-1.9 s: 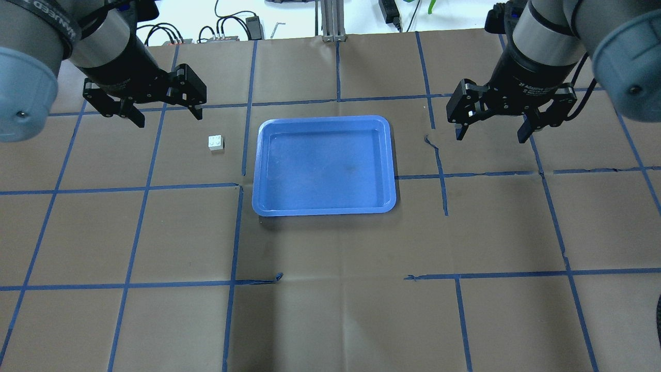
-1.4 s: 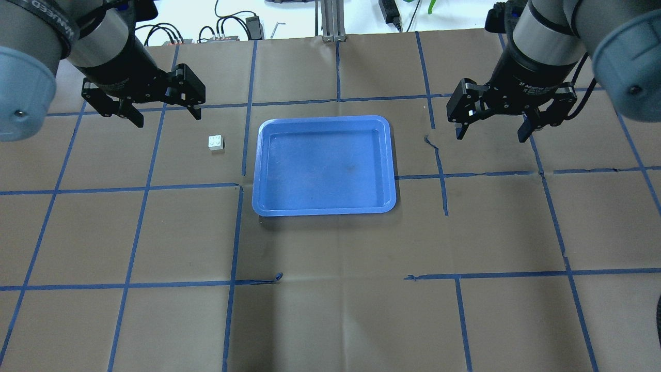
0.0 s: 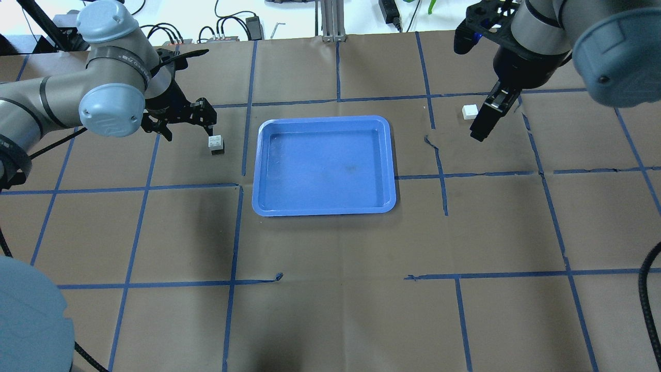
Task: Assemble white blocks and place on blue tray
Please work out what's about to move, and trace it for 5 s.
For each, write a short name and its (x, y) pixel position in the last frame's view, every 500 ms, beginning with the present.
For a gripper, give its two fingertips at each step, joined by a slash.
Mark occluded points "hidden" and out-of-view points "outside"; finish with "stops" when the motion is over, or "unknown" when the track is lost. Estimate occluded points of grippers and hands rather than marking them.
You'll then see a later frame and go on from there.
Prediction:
white block: (216, 143) (216, 143) (216, 143) (213, 141) (212, 135) (232, 130) hidden (307, 160) (312, 167) stops
robot's left gripper: (174, 139)/(212, 134) (190, 151)/(224, 146) (195, 151)/(227, 146) (206, 149)/(222, 147) (205, 142)/(218, 141) (236, 136)/(248, 140) (291, 149)/(297, 160) (305, 157)/(306, 170) (313, 165)/(313, 177) (313, 161)/(314, 184) (297, 140)/(298, 174)
robot's right gripper: (478, 136)/(504, 103) (531, 118)/(528, 78) (541, 77)/(529, 42) (525, 81)/(516, 48) (505, 100)/(498, 70) (490, 121)/(483, 92) (486, 128)/(478, 100) (481, 130)/(473, 103) (476, 126)/(470, 103) (472, 119)/(469, 108) (477, 103)/(474, 91)

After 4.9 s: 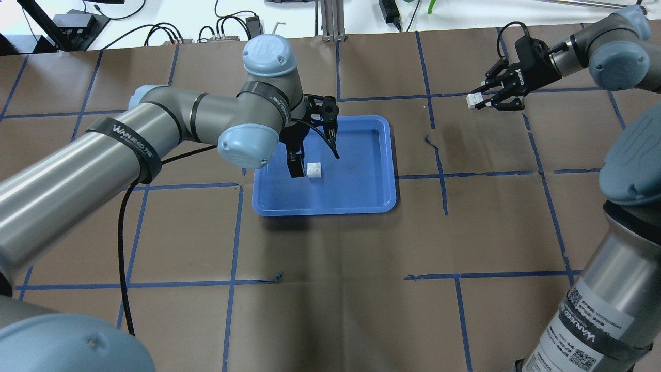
white block: (475, 100) (458, 101) (410, 115) (365, 133) (341, 153) (335, 163) (333, 164) (331, 164) stops
robot's left gripper: (302, 143)/(303, 176) (251, 129)/(253, 168) (217, 135)/(224, 179) (189, 132)/(231, 157) (148, 130)/(206, 133) (133, 128)/(192, 126) (127, 127)/(186, 124) stops
robot's right gripper: (476, 106)/(473, 95) (459, 108)/(456, 96) (409, 123)/(407, 110) (360, 139)/(361, 126) (338, 160)/(340, 147) (334, 174)/(335, 162) (331, 176)/(332, 163) stops

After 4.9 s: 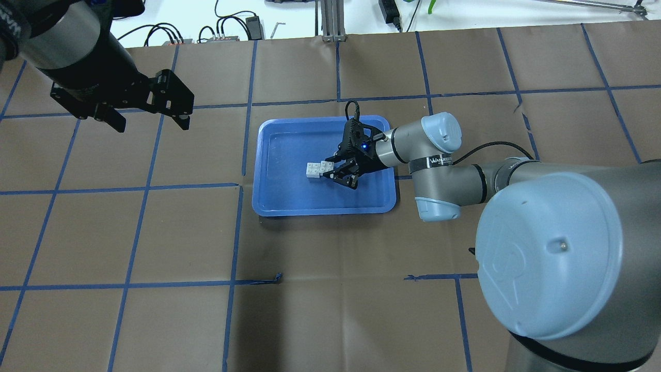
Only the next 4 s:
robot's right gripper: (326, 175)/(328, 163) (326, 175)/(328, 163) (326, 176)/(329, 162) (326, 177)/(329, 161) (327, 178)/(334, 149) (338, 156)/(350, 128) (377, 135)/(394, 109) (423, 116)/(452, 96) (467, 108)/(516, 97)

